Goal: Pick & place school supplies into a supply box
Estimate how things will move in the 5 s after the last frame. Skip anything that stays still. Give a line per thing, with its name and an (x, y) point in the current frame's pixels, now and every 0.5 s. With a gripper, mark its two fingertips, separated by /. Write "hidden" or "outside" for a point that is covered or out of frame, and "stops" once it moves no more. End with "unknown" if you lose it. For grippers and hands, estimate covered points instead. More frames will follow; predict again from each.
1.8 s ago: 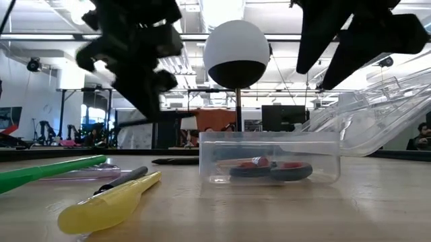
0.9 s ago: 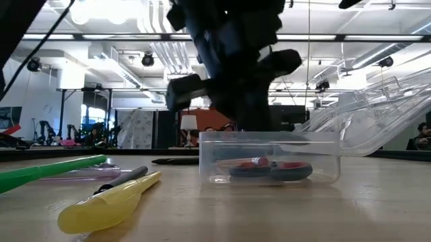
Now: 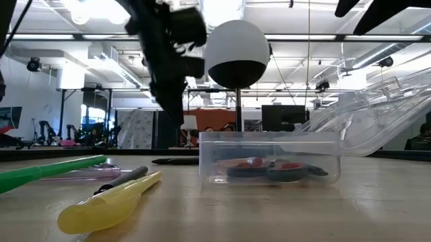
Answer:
robot's left gripper: (180, 126)/(182, 124) (182, 153)/(184, 154) (188, 157)/(191, 157) (194, 149)/(197, 148) (191, 161)/(194, 161) (183, 155)/(184, 155) (186, 152)/(186, 152) (179, 163)/(179, 163) (187, 155)/(187, 155) (188, 155)/(188, 155) (180, 165)/(181, 165)
robot's right gripper: (340, 18)/(356, 33) (335, 23)/(352, 37) (334, 25)/(352, 39) (336, 30)/(354, 44) (337, 34)/(355, 47) (341, 37)/(358, 49) (341, 38)/(359, 50) (341, 37)/(359, 50) (342, 38)/(359, 51) stops

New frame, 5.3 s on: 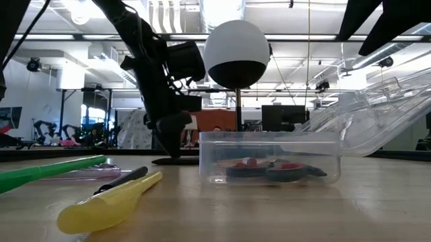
black pen: (180, 161) (180, 161) (180, 161) (180, 161) (188, 146) (209, 106) (224, 100) (237, 117) (247, 135) (248, 161) (248, 161)
pencil with pink eraser: (237, 163) (237, 163) (237, 163) (237, 163) (237, 163) (237, 163) (237, 163) (237, 163) (233, 164) (215, 172) (215, 172)
robot's left gripper: (173, 167)/(173, 167) (186, 149)/(187, 149) (186, 153)/(189, 152) (183, 165)/(185, 167) (183, 163)/(183, 163) (201, 109)/(201, 108) (223, 104)/(224, 103) (257, 128)/(259, 126) (245, 133)/(257, 128) (187, 100)/(203, 96) (174, 131)/(182, 131)
robot's right gripper: (344, 42)/(361, 54) (345, 42)/(363, 54) (345, 42)/(363, 54) (346, 43)/(363, 55) (346, 43)/(363, 55) (340, 55)/(360, 63) (352, 72)/(364, 71) (367, 74)/(374, 73) (369, 77)/(375, 77) (367, 79)/(370, 77) (358, 76)/(360, 76)

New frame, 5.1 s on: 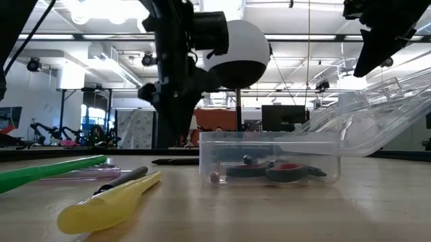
black pen: (248, 161) (248, 161) (248, 161) (248, 161) (248, 161) (248, 161) (245, 162) (242, 164) stops
black pen: (181, 162) (181, 162) (181, 162) (190, 150) (241, 81) (250, 126) (249, 139) (248, 152) (248, 160) stops
robot's left gripper: (177, 136)/(184, 136) (180, 159)/(187, 159) (171, 174)/(173, 174) (191, 147)/(192, 147) (240, 77)/(241, 77) (250, 126)/(251, 125) (245, 132)/(262, 123) (235, 91)/(253, 81) (195, 91)/(210, 86) (174, 112)/(186, 108) (152, 129)/(161, 126)
robot's right gripper: (357, 76)/(359, 76) (354, 76)/(358, 76) (355, 76)/(358, 76) (358, 82)/(361, 81) (359, 86)/(364, 86) (360, 86)/(364, 86) (354, 84)/(357, 84) (349, 82)/(352, 82) (346, 81)/(348, 82) (346, 88)/(349, 89) (345, 92)/(349, 92)

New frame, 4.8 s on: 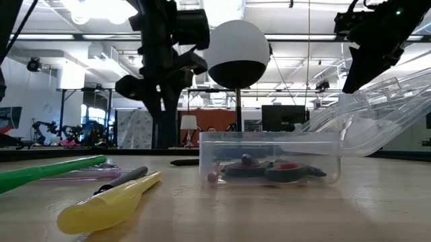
thick black pen: (196, 162) (196, 162) (196, 162) (196, 162) (196, 162) (196, 162) (179, 138) (226, 76) (235, 92) (244, 108) (258, 129)
robot's left gripper: (159, 123)/(169, 120) (151, 131)/(158, 128) (173, 138)/(180, 135) (181, 155)/(188, 155) (180, 169)/(184, 170) (177, 171)/(177, 171) (170, 139)/(170, 139) (221, 74)/(222, 73) (258, 87)/(259, 86) (254, 106)/(255, 105) (252, 125)/(262, 120)
robot's right gripper: (346, 92)/(350, 92) (343, 91)/(348, 92) (343, 91)/(348, 92) (344, 94)/(349, 94) (345, 95)/(350, 95) (346, 95)/(351, 96) (348, 96)/(353, 97) (349, 97)/(355, 97) (352, 98)/(357, 99) (359, 101)/(364, 101) (361, 103)/(365, 102)

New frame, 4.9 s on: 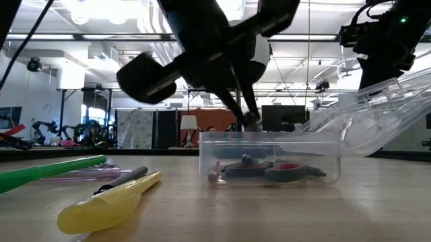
thick black pen: (251, 121) (287, 159) (296, 161) stops
yellow pen: (113, 202) (113, 202) (113, 202) (113, 202) (112, 203) (108, 205) (83, 206) (83, 209) (100, 210) (109, 210) (110, 210)
gray pen: (123, 181) (123, 181) (123, 181) (123, 181) (123, 181) (123, 181) (115, 182) stops
robot's left gripper: (251, 121)/(254, 120) (223, 112)/(261, 89) (137, 95)/(157, 80) (43, 128)/(105, 111) (67, 209)/(140, 196) (70, 223)/(125, 215) (50, 223)/(78, 221) (63, 210)/(72, 209) (77, 208)/(78, 208) (111, 131)/(111, 131) (140, 130)/(141, 130)

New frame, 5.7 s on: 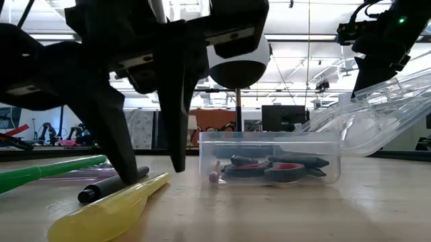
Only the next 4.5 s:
yellow pen: (112, 209) (129, 133) (146, 58) (197, 55) (264, 134) (274, 158) stops
robot's left gripper: (134, 187)/(172, 177) (104, 222)/(109, 222) (135, 169)/(138, 169) (254, 39)/(255, 38) (251, 127)/(256, 125) (284, 82)/(302, 70) (307, 17)/(320, 2) (299, 37)/(311, 25) stops

